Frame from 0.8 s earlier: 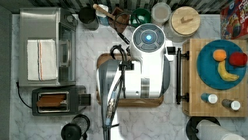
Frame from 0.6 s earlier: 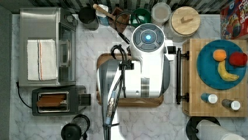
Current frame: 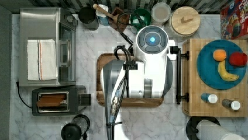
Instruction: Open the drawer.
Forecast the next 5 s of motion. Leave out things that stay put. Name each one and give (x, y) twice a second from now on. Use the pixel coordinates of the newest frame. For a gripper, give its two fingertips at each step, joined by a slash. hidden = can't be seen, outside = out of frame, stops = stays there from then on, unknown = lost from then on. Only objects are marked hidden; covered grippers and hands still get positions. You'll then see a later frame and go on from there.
gripper: (153, 66)/(137, 53) (160, 63)/(141, 58) (173, 65)/(155, 66) (193, 68)/(175, 68) (204, 72)/(185, 72) (197, 74)/(179, 73) (191, 69)/(174, 68) (189, 66)/(172, 66) (186, 68)/(169, 67) (182, 71)/(166, 71) (179, 73)/(164, 72)

